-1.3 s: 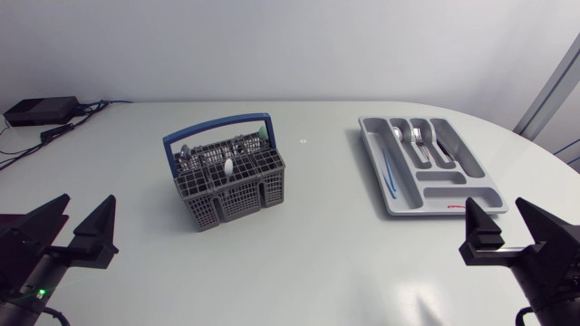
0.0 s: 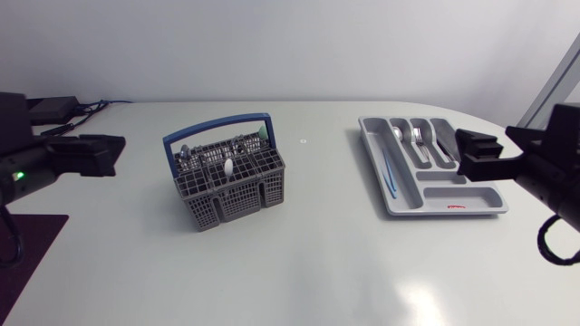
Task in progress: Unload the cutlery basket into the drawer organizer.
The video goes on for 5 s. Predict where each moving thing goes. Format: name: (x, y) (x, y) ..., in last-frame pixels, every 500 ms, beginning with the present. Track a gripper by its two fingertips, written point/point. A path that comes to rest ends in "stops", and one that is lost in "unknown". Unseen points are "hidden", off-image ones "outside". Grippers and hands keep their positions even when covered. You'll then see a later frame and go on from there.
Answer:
white plastic spoon: (229, 176) hidden hidden hidden (229, 176) (229, 176) (229, 176) (229, 176) (228, 171) (225, 160) (225, 145)
robot's left gripper: (85, 148)/(134, 150) (180, 162)/(217, 178) (217, 169)/(241, 179) (222, 169)/(232, 173) (223, 170)/(228, 172) (217, 154)/(220, 155) (223, 172)/(231, 174) (228, 177)/(231, 178) (229, 175)/(230, 175) (223, 153)/(223, 153) (223, 147)/(223, 147)
robot's right gripper: (451, 134)/(504, 133) (419, 163)/(465, 153) (409, 170)/(452, 156) (406, 177)/(448, 164) (408, 176)/(452, 163) (408, 182)/(451, 167) (410, 182)/(453, 167) (410, 185)/(453, 169) (409, 191)/(452, 174) (411, 189)/(454, 171) (415, 185)/(460, 167)

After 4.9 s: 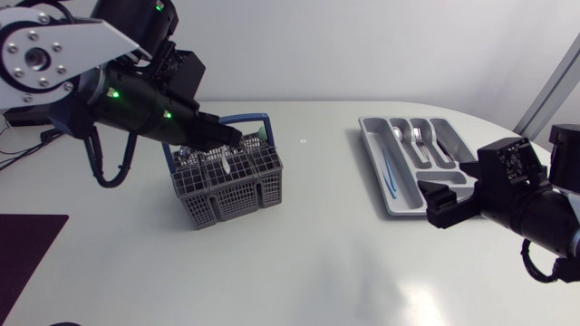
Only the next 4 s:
white plastic spoon: (224, 153) (239, 127) (284, 166) (311, 232) (342, 257) (334, 251) (335, 256) (340, 265) (341, 270)
robot's left gripper: (222, 149)/(223, 150) (240, 125)/(241, 125) (283, 175)/(283, 175) (300, 248)/(300, 248) (330, 272)/(330, 272) (320, 263)/(320, 264) (316, 266)/(316, 266) (321, 277)/(321, 277) (321, 279)/(321, 280)
robot's right gripper: (415, 186)/(459, 168) (409, 196)/(449, 173) (383, 225)/(402, 183) (379, 265)/(366, 206) (387, 271)/(346, 228) (361, 282)/(330, 253) (344, 275)/(329, 262) (347, 289)/(336, 278) (344, 294)/(336, 286)

